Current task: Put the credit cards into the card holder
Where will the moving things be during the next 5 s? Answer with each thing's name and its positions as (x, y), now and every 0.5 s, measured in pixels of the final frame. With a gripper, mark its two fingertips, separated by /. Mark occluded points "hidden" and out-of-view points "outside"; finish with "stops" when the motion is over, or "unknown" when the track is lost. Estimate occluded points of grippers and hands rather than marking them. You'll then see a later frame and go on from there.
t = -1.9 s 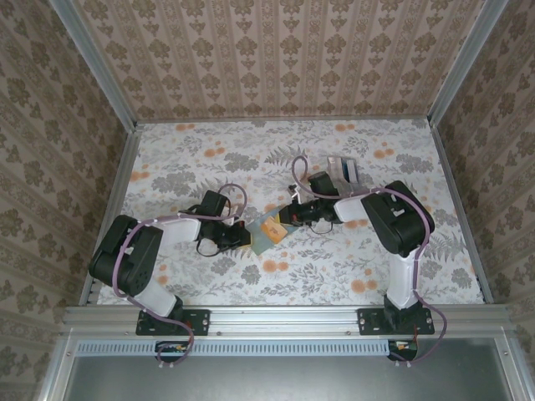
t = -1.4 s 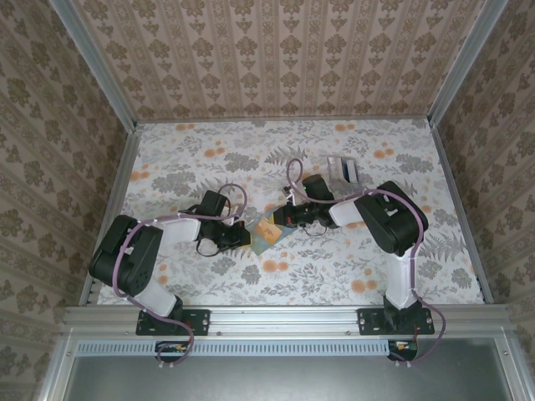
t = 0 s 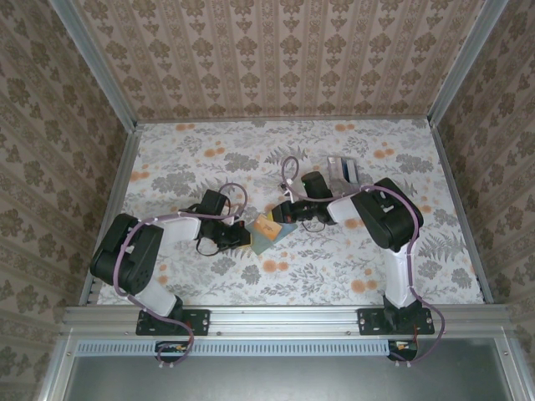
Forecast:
orange credit card: (267, 227) (268, 226) (269, 226) (271, 226) (269, 227) (271, 230) (274, 232) stops
robot's right gripper: (268, 218)/(269, 218) (271, 216)/(271, 217) (274, 216)/(274, 216) (274, 214)/(275, 214) (273, 216)/(273, 217) (271, 224)/(274, 224) (277, 226)/(283, 226) (281, 228)/(289, 228) (288, 232)/(296, 232) (289, 237)/(297, 237) (288, 238)/(292, 239)

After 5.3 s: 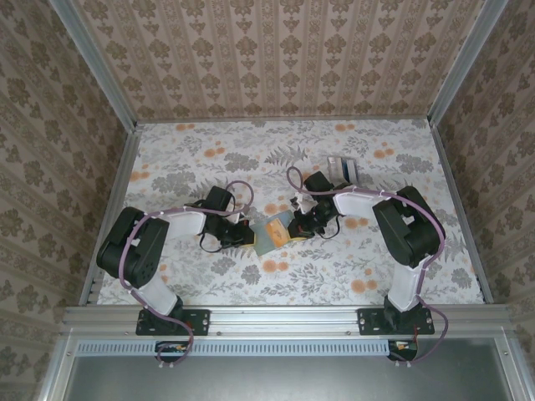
orange credit card: (278, 233) (276, 230) (274, 229) (271, 233) (265, 236) (263, 237) (263, 237) (262, 238) stops
robot's right gripper: (288, 239)/(290, 239) (287, 234)/(288, 234) (285, 234)/(286, 234) (282, 238)/(282, 239) (276, 242)/(277, 242) (272, 246)/(274, 246) (273, 235)/(281, 235) (267, 236)/(274, 236) (265, 239)/(271, 239) (278, 231)/(286, 230) (284, 236)/(294, 234)

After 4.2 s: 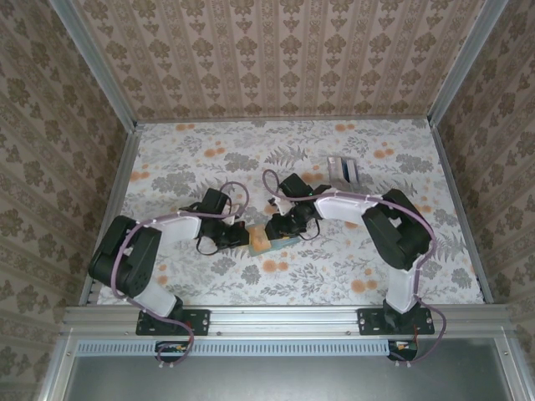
robot's right gripper: (268, 238)/(275, 238) (282, 234)/(292, 232) (284, 237)/(294, 235) (285, 238)/(290, 237) (286, 238)/(288, 238) (278, 237)/(283, 236) (276, 237)/(283, 237) (281, 236)/(288, 236) (285, 239)/(292, 238) (287, 238)/(297, 236) (287, 235)/(294, 234)

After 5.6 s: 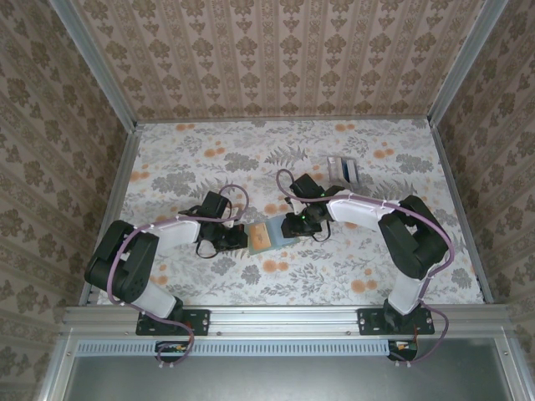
robot's left gripper: (247, 245)/(247, 245) (247, 245)/(247, 245) (247, 246)/(247, 246) (247, 245)/(247, 245) (247, 245)/(247, 245) (248, 246)/(248, 246) (248, 246)/(248, 246) (248, 246)/(248, 246) (248, 245)/(248, 245) (246, 246)/(248, 246) (246, 233)/(249, 233)
robot's right gripper: (286, 235)/(293, 234) (284, 235)/(292, 235) (285, 236)/(294, 236) (287, 235)/(296, 234) (287, 235)/(295, 234) (287, 236)/(296, 235) (288, 237)/(297, 236) (289, 237)/(295, 236) (284, 238)/(290, 237) (274, 238)/(281, 236) (265, 232)/(272, 231)

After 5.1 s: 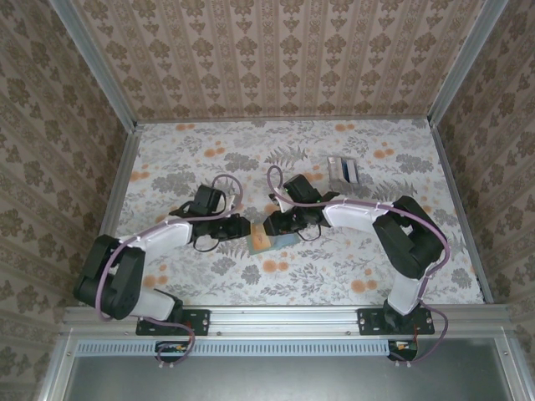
robot's left gripper: (247, 232)/(251, 231) (254, 226)/(258, 225) (257, 227)/(258, 226) (258, 227)/(258, 227) (258, 228)/(258, 228) (258, 228)/(258, 228) (256, 228)/(258, 227) (249, 226)/(252, 224) (254, 228)/(257, 226) (272, 222)/(275, 221) (260, 214)/(265, 212)
robot's right gripper: (264, 232)/(271, 231) (261, 233)/(267, 233) (261, 232)/(266, 232) (262, 227)/(267, 229) (262, 228)/(267, 230) (264, 231)/(267, 231) (273, 235)/(273, 235) (278, 233)/(279, 233) (292, 227)/(294, 227) (315, 199)/(326, 200) (335, 166)/(352, 166)

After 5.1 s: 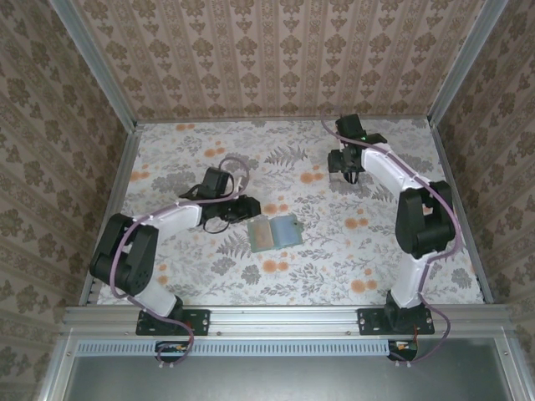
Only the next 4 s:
orange credit card: hidden hidden hidden hidden hidden (303, 207) (283, 227) (280, 228) (277, 230)
robot's left gripper: (256, 214)/(261, 212) (242, 216)/(248, 213) (241, 218)/(247, 215) (241, 217)/(247, 215) (242, 227)/(249, 224) (247, 238)/(254, 237) (248, 240)/(254, 238) (249, 243)/(252, 242) (251, 243)/(253, 242)
robot's right gripper: (335, 166)/(352, 165) (340, 169)/(355, 167) (352, 167)/(360, 165) (356, 165)/(357, 165) (354, 163)/(354, 163) (305, 204)/(306, 204) (289, 224)/(289, 224) (285, 224)/(286, 224) (284, 228)/(285, 228)

